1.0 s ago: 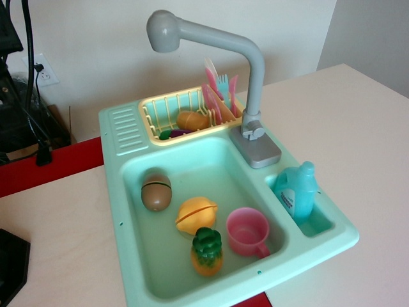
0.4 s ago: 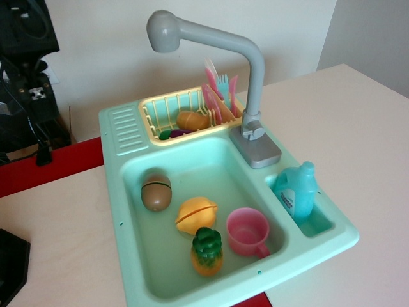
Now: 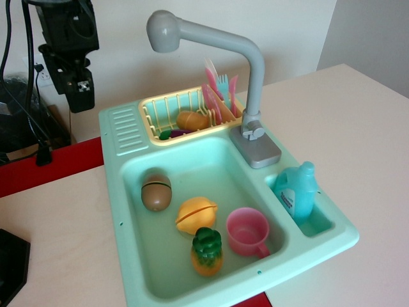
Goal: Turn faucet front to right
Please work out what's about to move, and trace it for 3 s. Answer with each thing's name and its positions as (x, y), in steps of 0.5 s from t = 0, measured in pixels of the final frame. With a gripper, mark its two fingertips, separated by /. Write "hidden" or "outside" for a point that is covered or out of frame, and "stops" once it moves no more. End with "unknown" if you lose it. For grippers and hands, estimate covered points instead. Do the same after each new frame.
gray toy faucet: (221, 50) (221, 50) (222, 51) (225, 55) (228, 59) stops
black robot gripper: (82, 110)/(63, 92) (122, 109)/(103, 91) (150, 113)/(131, 95) (159, 124)/(141, 103) (149, 139)/(131, 115) (110, 108)/(89, 91) (72, 136)/(51, 115)

